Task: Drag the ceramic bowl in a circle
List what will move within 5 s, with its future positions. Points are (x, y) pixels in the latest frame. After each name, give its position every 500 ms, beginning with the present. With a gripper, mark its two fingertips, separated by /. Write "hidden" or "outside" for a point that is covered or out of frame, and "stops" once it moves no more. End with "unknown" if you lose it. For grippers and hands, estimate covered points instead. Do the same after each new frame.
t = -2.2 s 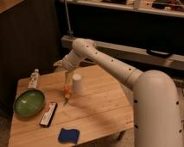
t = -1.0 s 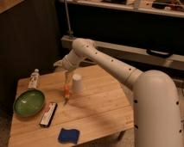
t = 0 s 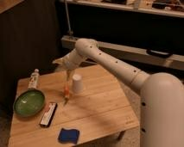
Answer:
green ceramic bowl: (29, 103) (29, 103) (29, 103) (29, 103) (29, 103) (29, 103) (29, 103) (29, 103) (28, 103) (26, 104) (25, 102)
robot's right gripper: (66, 79)/(54, 63) (64, 75)/(49, 61) (57, 77)/(39, 66) (57, 86)/(39, 78) (56, 90)/(35, 85) (52, 88)/(30, 87) (46, 90)/(24, 93) (51, 91)/(30, 93) (53, 95)/(33, 97) (47, 97)/(36, 98) (38, 98)/(37, 98)

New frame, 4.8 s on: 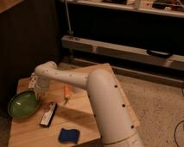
green ceramic bowl: (24, 104) (26, 99) (39, 98) (52, 104) (43, 120) (29, 130) (16, 126) (24, 113) (35, 107) (45, 110) (40, 127)
small white bottle: (34, 80) (35, 79) (38, 77) stops
black and white eraser: (49, 115) (49, 115) (49, 115) (54, 121) (55, 134) (56, 138) stops
blue sponge: (69, 136) (69, 136) (69, 136) (69, 136) (71, 140) (73, 142) stops
robot's right gripper: (40, 98)/(36, 99) (40, 94)/(39, 94) (53, 94)/(52, 95) (66, 101)/(65, 101) (59, 114)/(58, 115) (43, 124)/(41, 125) (31, 114)/(29, 115) (38, 100)/(37, 101) (47, 95)/(46, 96) (60, 104)/(59, 104) (57, 119)/(56, 119)

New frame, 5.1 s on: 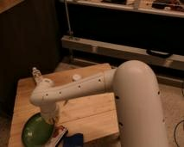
green ceramic bowl: (38, 130) (22, 133) (26, 117) (40, 105) (47, 110) (37, 122) (28, 129) (24, 114) (32, 99) (47, 97) (58, 101)
robot's right gripper: (54, 122)/(53, 122) (38, 122)/(36, 123) (38, 107)/(37, 107) (54, 96)/(53, 97) (62, 102)/(61, 102) (55, 116)/(54, 116) (41, 118)/(39, 119) (35, 103)/(34, 104) (45, 91)/(44, 91) (60, 91)/(59, 91) (72, 95)/(70, 95)

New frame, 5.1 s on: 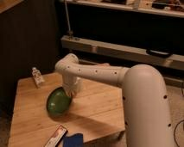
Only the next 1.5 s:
green ceramic bowl: (60, 102) (47, 120) (28, 130) (26, 119)
robot's right gripper: (72, 97)/(71, 97) (62, 112)/(61, 112) (44, 119)/(43, 119) (40, 109)/(39, 110)

